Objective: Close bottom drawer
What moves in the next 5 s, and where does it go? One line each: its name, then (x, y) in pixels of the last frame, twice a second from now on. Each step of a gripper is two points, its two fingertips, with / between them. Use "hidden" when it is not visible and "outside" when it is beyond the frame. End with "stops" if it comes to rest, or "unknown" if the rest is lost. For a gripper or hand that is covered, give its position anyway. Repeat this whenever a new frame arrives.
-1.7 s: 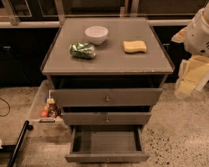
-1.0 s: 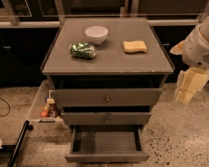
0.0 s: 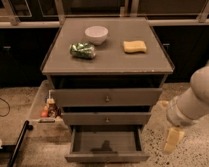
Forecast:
robot gripper with yellow fingers: (158, 103)/(166, 153) (157, 105)/(163, 155) (153, 119)/(159, 161) (149, 135)/(154, 166) (144, 137)/(150, 166) (143, 134)/(146, 164) (142, 139)/(143, 156) (140, 147)/(140, 151) (136, 153)/(136, 155) (133, 157)/(134, 159) (131, 158)/(131, 160)

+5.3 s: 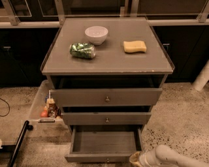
grey wooden drawer: (107, 144) (107, 144) (107, 144) (107, 144) (107, 144) (107, 140) (107, 136) (107, 134) stops
robot gripper with yellow fingers: (129, 159)/(130, 161) (126, 159)/(126, 161) (125, 159)/(125, 161) (125, 158)/(125, 162) (125, 156)/(124, 166) (123, 149)/(122, 156) (121, 141)/(120, 147) (120, 139)/(120, 141) (120, 138)/(120, 140) (120, 138)/(120, 140) (120, 136)/(120, 147)

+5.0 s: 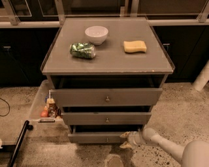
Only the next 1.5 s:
robot gripper with yellow fingers: (120, 136)/(120, 147) (124, 127)/(123, 154) (125, 129)/(124, 157) (133, 134)/(133, 165)

